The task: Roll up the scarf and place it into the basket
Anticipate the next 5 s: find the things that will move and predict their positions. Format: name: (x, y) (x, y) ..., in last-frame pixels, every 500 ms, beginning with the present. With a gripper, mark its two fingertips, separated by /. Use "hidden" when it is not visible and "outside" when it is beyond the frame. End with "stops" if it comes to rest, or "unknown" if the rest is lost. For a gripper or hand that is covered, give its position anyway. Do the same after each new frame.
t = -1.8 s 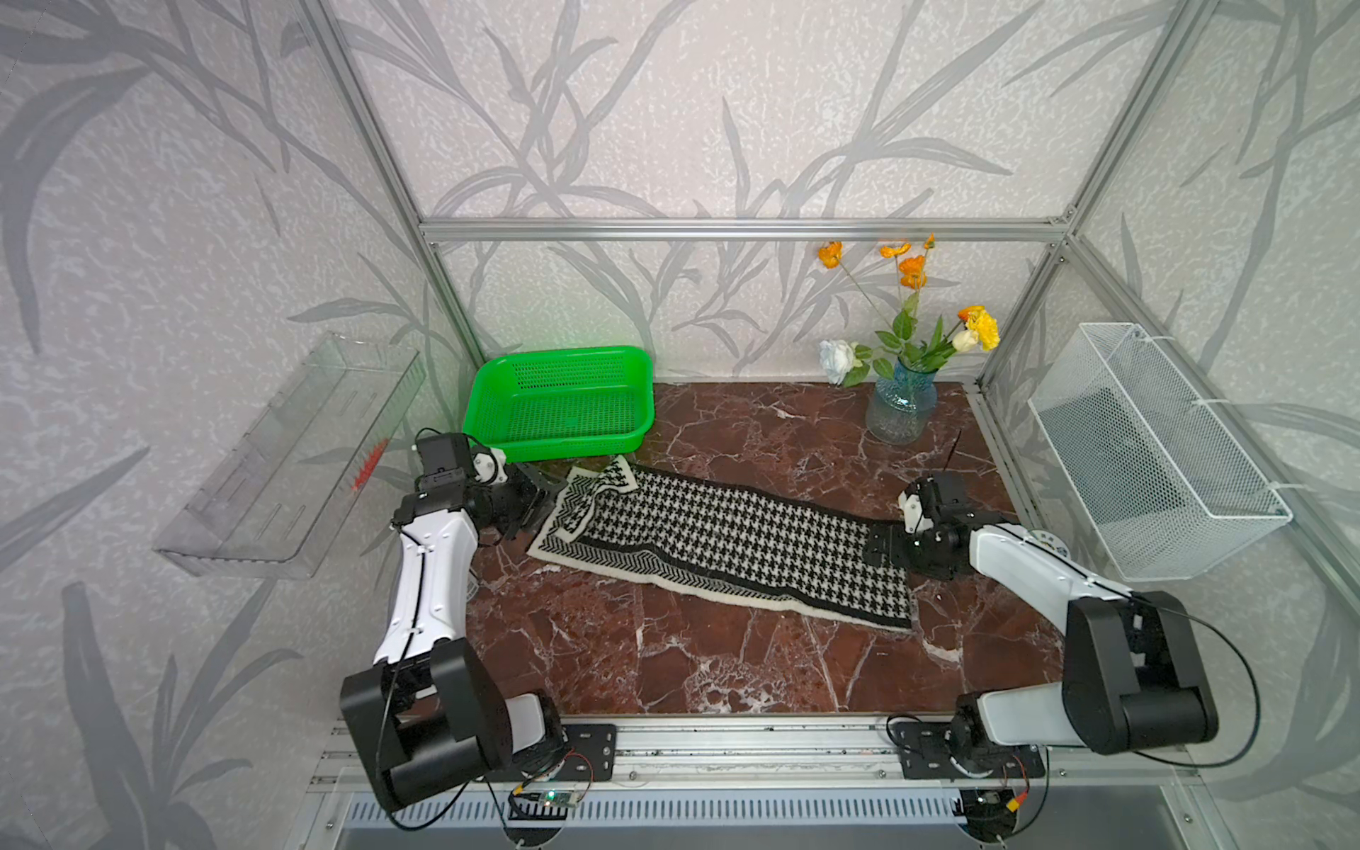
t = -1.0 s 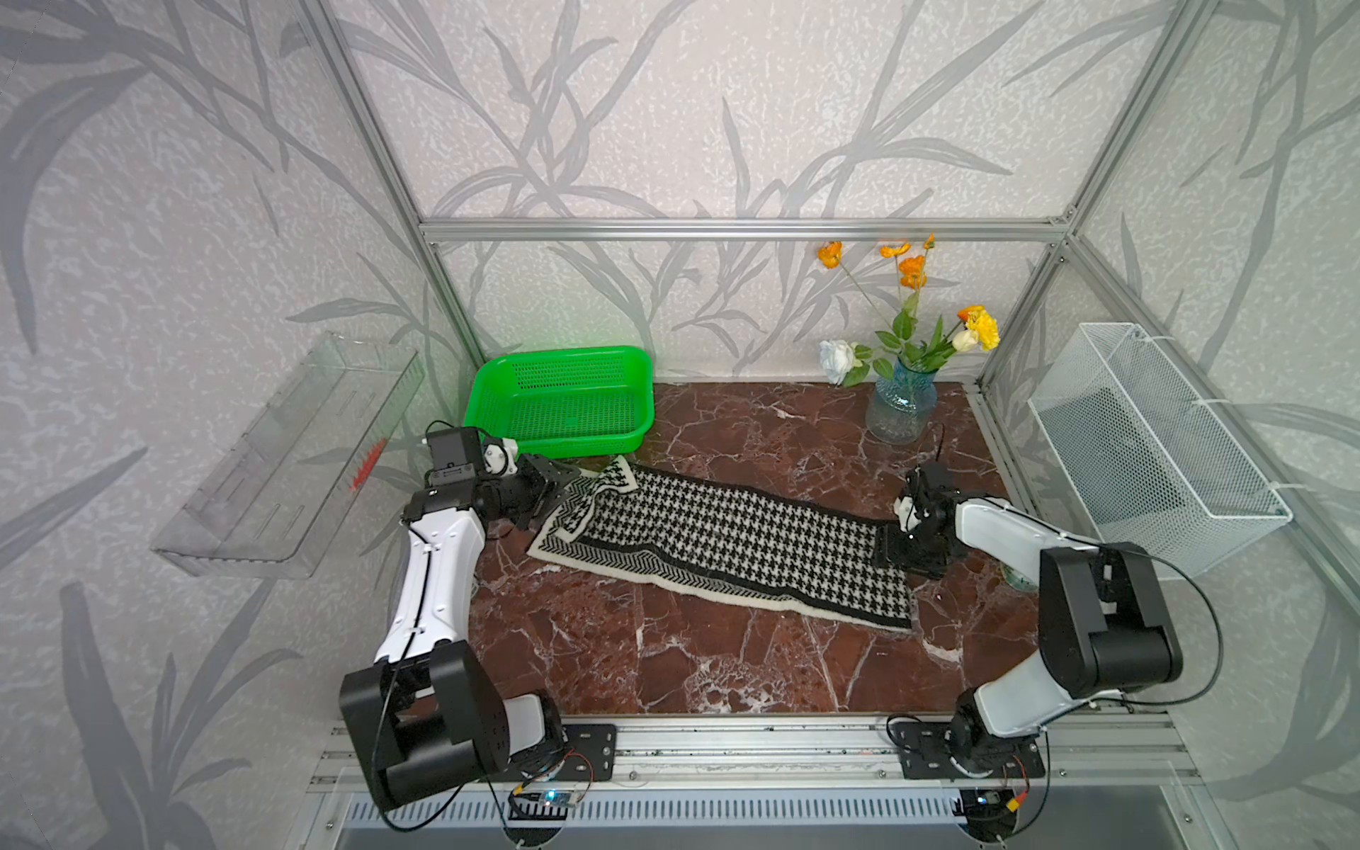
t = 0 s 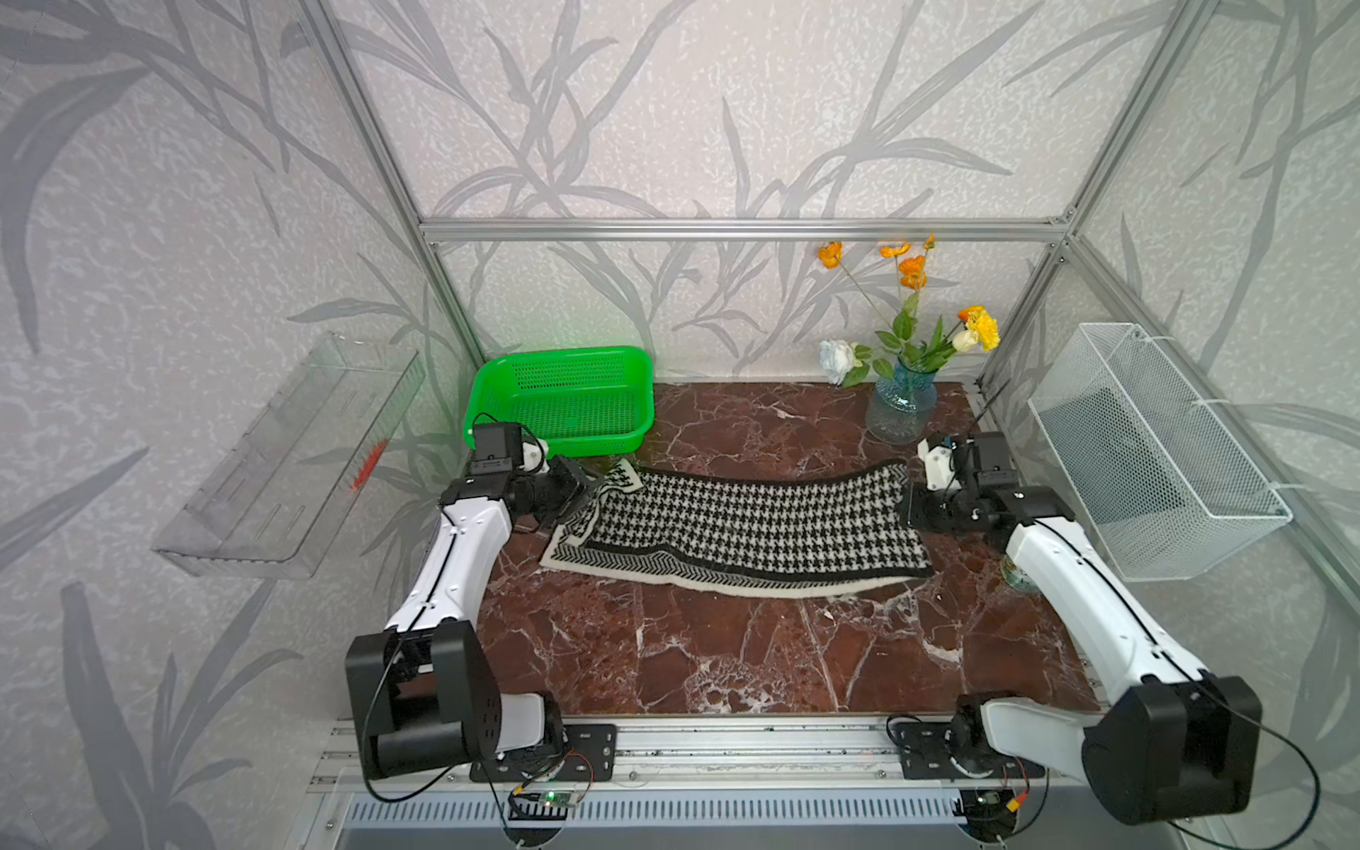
left gripper: (589, 491)/(580, 506) (633, 506)/(623, 518) (616, 508)/(603, 523) (600, 522)/(588, 535) (597, 525)/(584, 540) (597, 525)/(584, 540) (593, 521)/(582, 533) (584, 518)/(576, 529) (582, 523)/(576, 531) (581, 533)/(575, 542) (581, 538)/(573, 547)
right gripper: (909, 501)/(909, 516) (924, 493)/(924, 510) (924, 491)/(924, 508) (923, 489)/(923, 506) (920, 489)/(920, 506) (920, 487)/(920, 504) (918, 484)/(918, 501) (918, 480)/(918, 497) (918, 474)/(918, 491) stops

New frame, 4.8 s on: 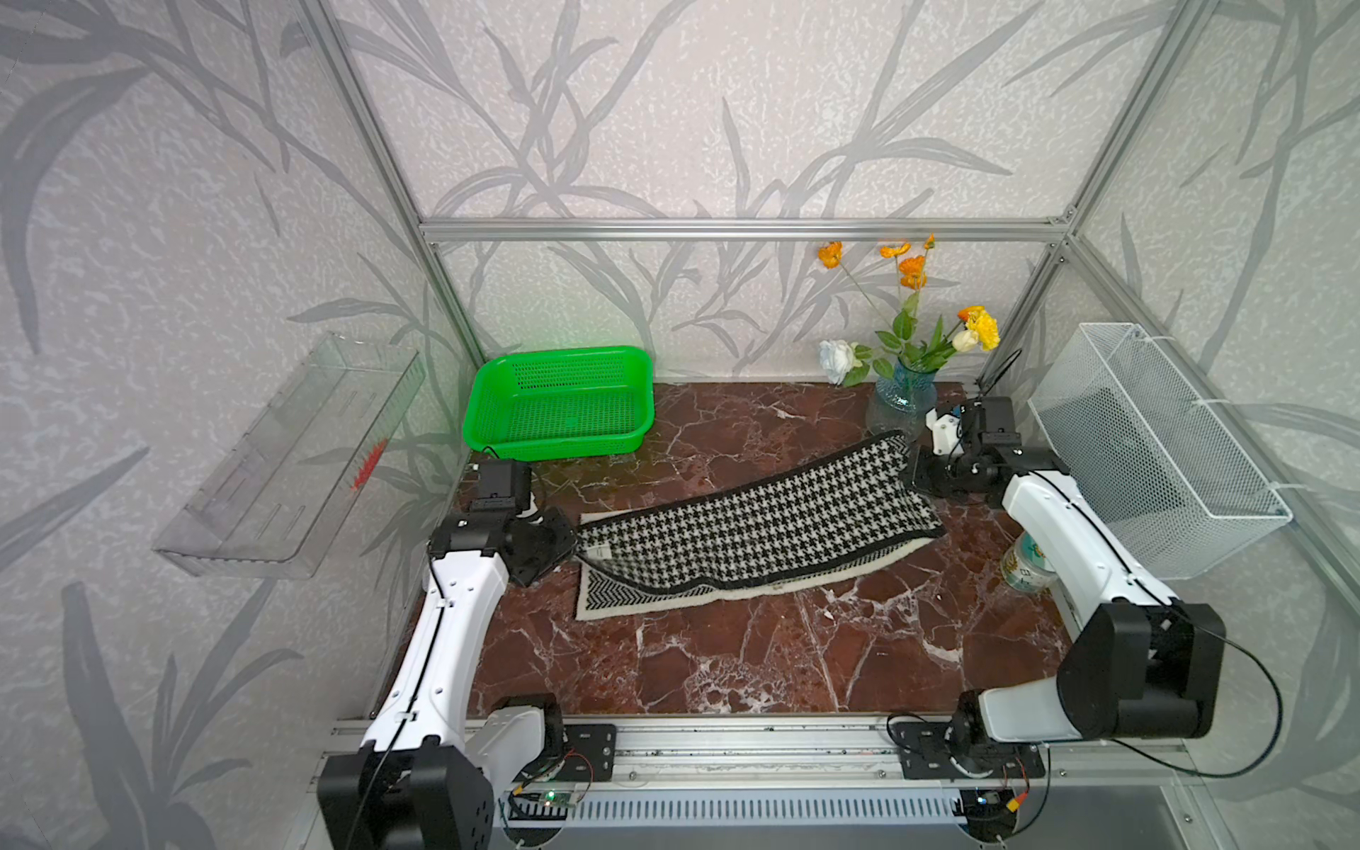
black and white patterned scarf: (761, 531) (759, 530) (757, 529) (757, 528) (756, 526) (755, 522) (752, 522) (721, 526) (690, 531) (672, 533) (671, 530)
left gripper: (580, 540)/(574, 548) (581, 535)/(572, 545) (582, 530)/(570, 542) (582, 523)/(570, 537) (580, 511)/(567, 525) (577, 493)/(564, 506) (579, 485)/(566, 498) (573, 475)/(558, 493) (567, 465)/(551, 488) (562, 461)/(546, 486) (572, 467)/(558, 491)
right gripper: (918, 470)/(918, 487) (922, 466)/(922, 483) (926, 462)/(926, 479) (928, 462)/(928, 479) (929, 463)/(929, 480) (929, 464)/(929, 481) (912, 466)/(912, 483) (805, 471)/(808, 487) (699, 475)/(704, 491) (625, 486)/(632, 501) (651, 489)/(658, 508)

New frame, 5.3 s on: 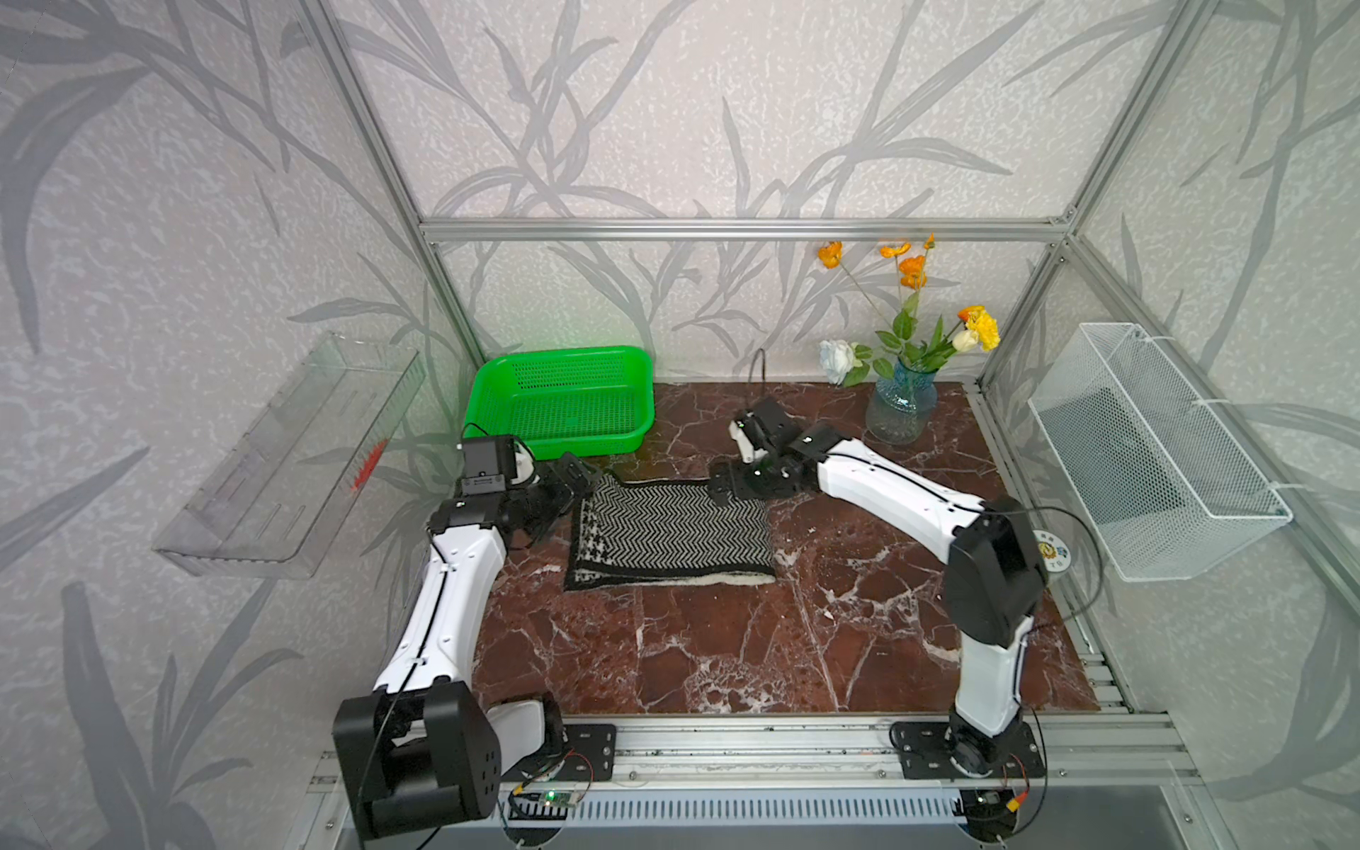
black and white patterned scarf: (669, 529) (672, 529) (689, 525) (706, 521) (734, 515) (738, 514) (735, 514) (733, 510) stops
left gripper: (589, 474)/(576, 495) (629, 484)/(614, 504) (657, 478)/(642, 494) (684, 472)/(669, 484) (739, 442)/(724, 453) (752, 430)/(738, 442) (754, 423)/(742, 436) (732, 448)/(719, 464) (710, 473)/(696, 493) (689, 493)/(674, 516) (668, 495)/(655, 516)
right gripper: (714, 476)/(716, 501) (767, 491)/(769, 510) (759, 499)/(761, 517) (750, 508)/(752, 525) (745, 559)/(751, 578) (745, 572)/(754, 594) (746, 576)/(759, 601) (737, 583)/(751, 605) (728, 590)/(743, 609) stops

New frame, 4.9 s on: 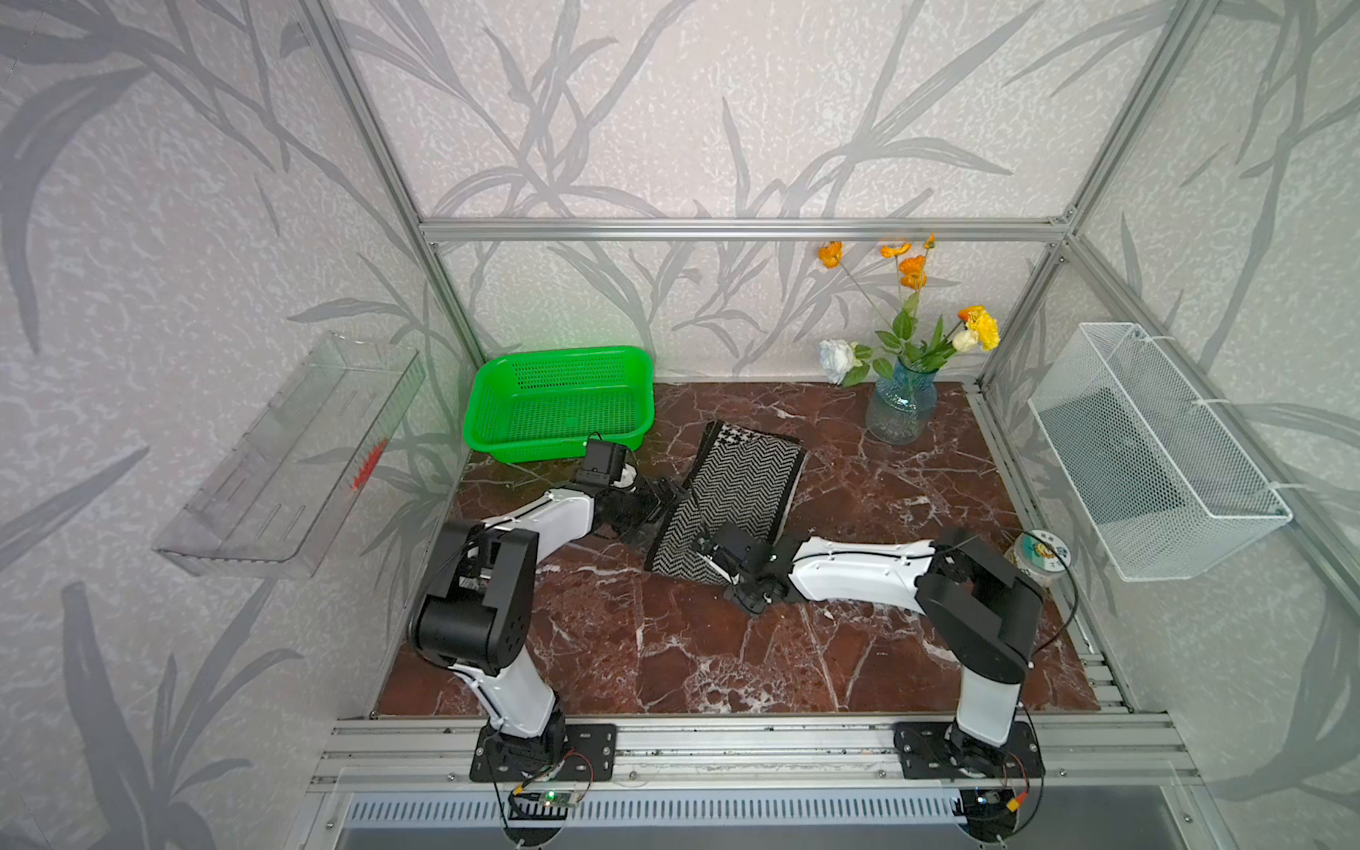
left gripper: (674, 495)/(659, 516) (648, 492)/(638, 513) (649, 499)/(641, 520) (666, 503)/(657, 524) (683, 501)/(672, 522) (699, 499)/(686, 521) (708, 497)/(694, 516) (713, 490)/(699, 511) (716, 487)/(701, 508) (713, 487)/(700, 506) (691, 485)/(680, 504)
right gripper: (729, 593)/(744, 608) (715, 587)/(729, 603) (721, 572)/(731, 589) (730, 562)/(739, 578) (733, 561)/(741, 575) (735, 559)/(744, 572) (729, 559)/(739, 574) (708, 582)/(721, 596) (693, 595)/(708, 610) (698, 578)/(713, 593) (711, 574)/(728, 590)

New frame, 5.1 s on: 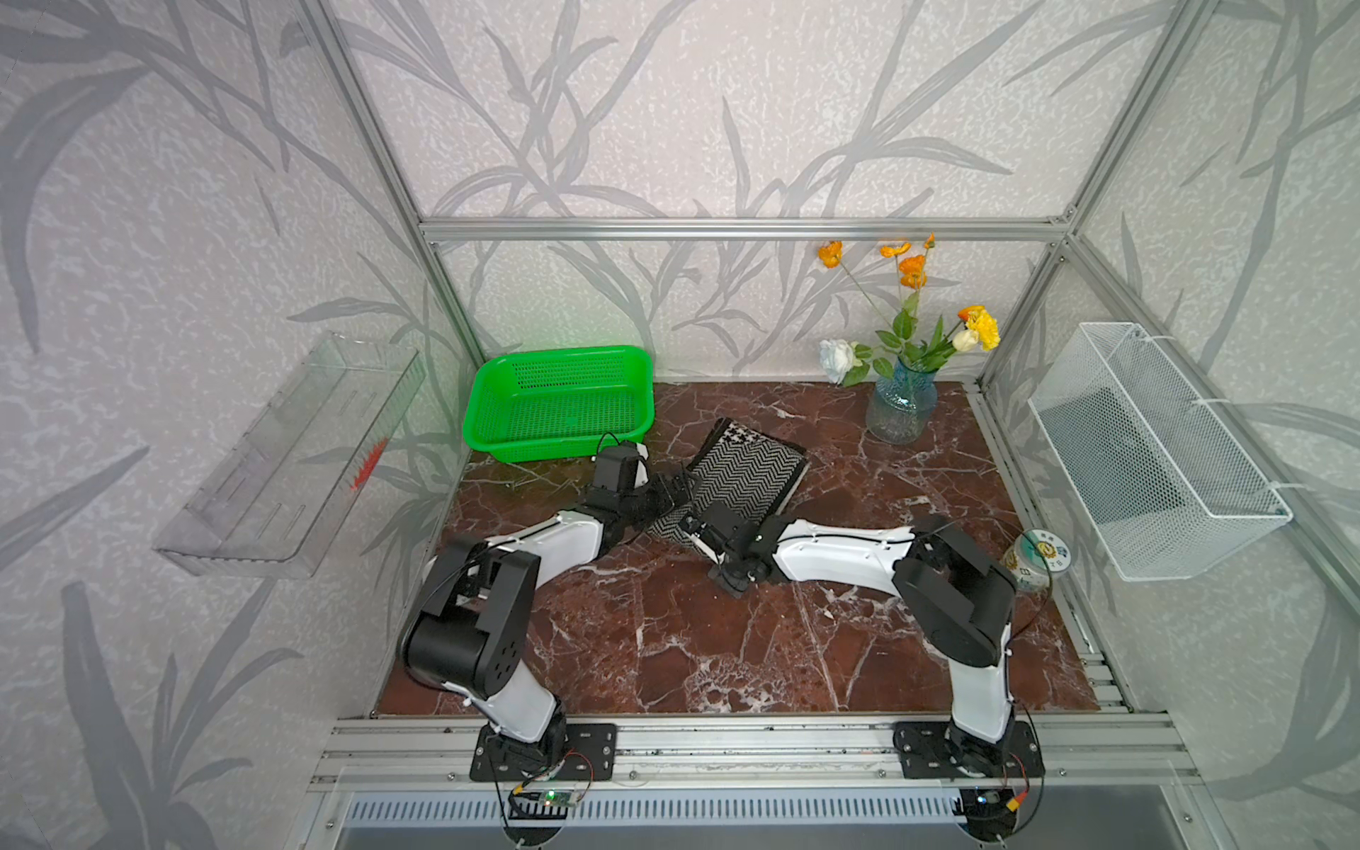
black and white patterned scarf: (731, 495) (717, 516) (725, 504) (738, 498) (743, 489) (742, 479) (746, 474) (740, 480) (709, 512) stops
left gripper: (686, 484)/(676, 504) (663, 477)/(652, 502) (675, 496)/(664, 518) (703, 482)/(692, 503) (715, 471)/(703, 493) (715, 466)/(703, 487) (711, 467)/(699, 489) (704, 467)/(691, 488) (673, 464)/(662, 485) (648, 483)/(641, 504) (660, 486)/(652, 507)
right gripper: (714, 574)/(731, 591) (716, 576)/(730, 591) (732, 551)/(743, 565) (739, 541)/(750, 555) (732, 534)/(745, 549) (716, 535)/(733, 553) (708, 555)/(725, 570) (712, 554)/(727, 567) (712, 570)/(728, 586) (725, 558)/(737, 573) (733, 546)/(743, 561)

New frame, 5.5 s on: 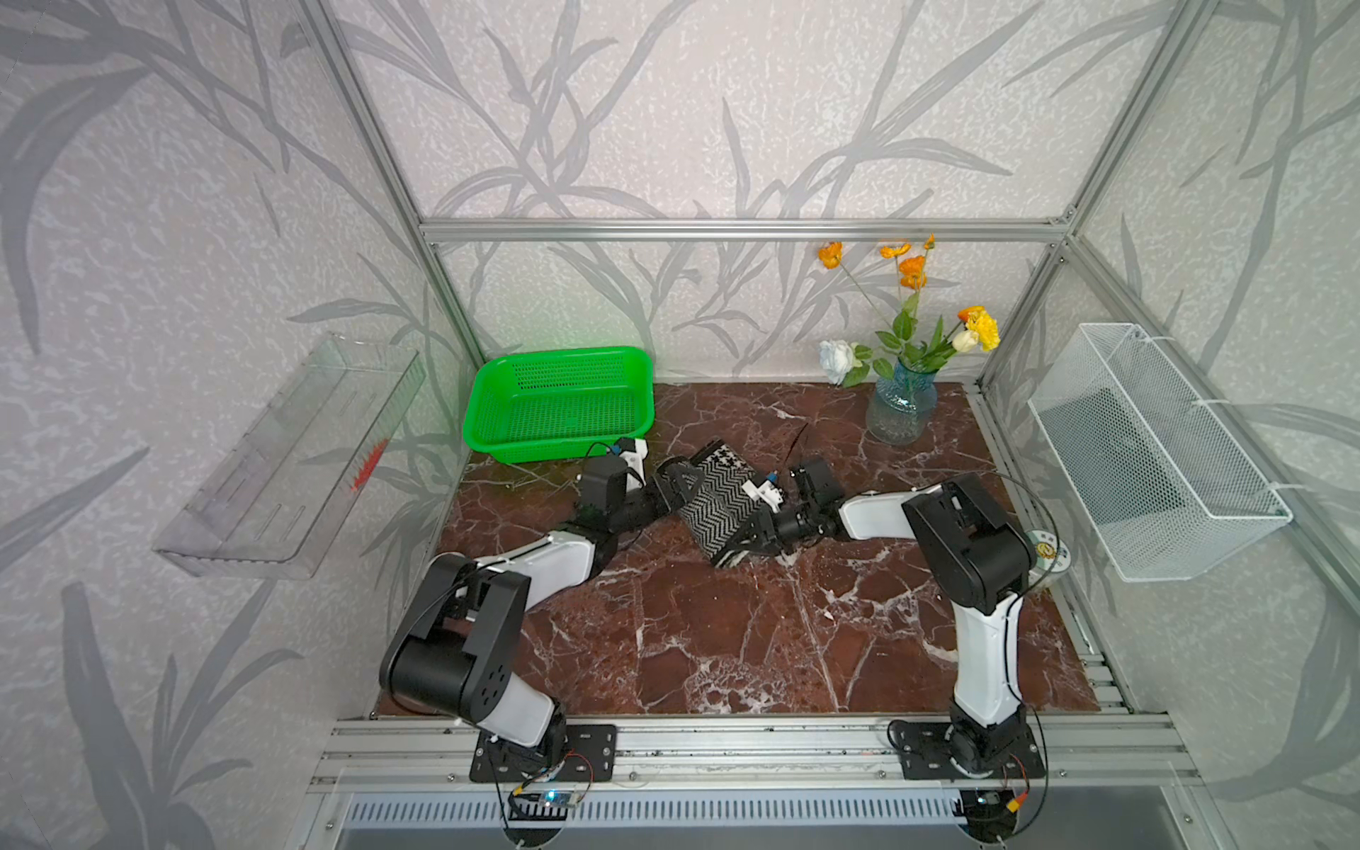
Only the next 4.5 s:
black and white patterned scarf: (720, 501) (725, 501) (729, 491) (730, 489) (730, 489) (726, 489) (707, 500) (680, 532) (691, 512) (691, 503)
left gripper: (680, 482)/(669, 504) (703, 467)/(693, 489) (706, 461)/(695, 482) (707, 457)/(695, 478) (707, 455)/(694, 476) (700, 456)/(687, 477) (666, 458)/(658, 479) (627, 451)/(632, 474) (637, 484)/(638, 508) (665, 498)/(660, 519)
right gripper: (737, 538)/(748, 552) (739, 538)/(750, 550) (748, 521)/(759, 533) (709, 546)/(724, 562) (698, 562)/(713, 576) (702, 548)/(717, 561) (710, 544)/(727, 559) (706, 554)/(721, 571) (720, 530)/(733, 545) (722, 523)/(735, 538)

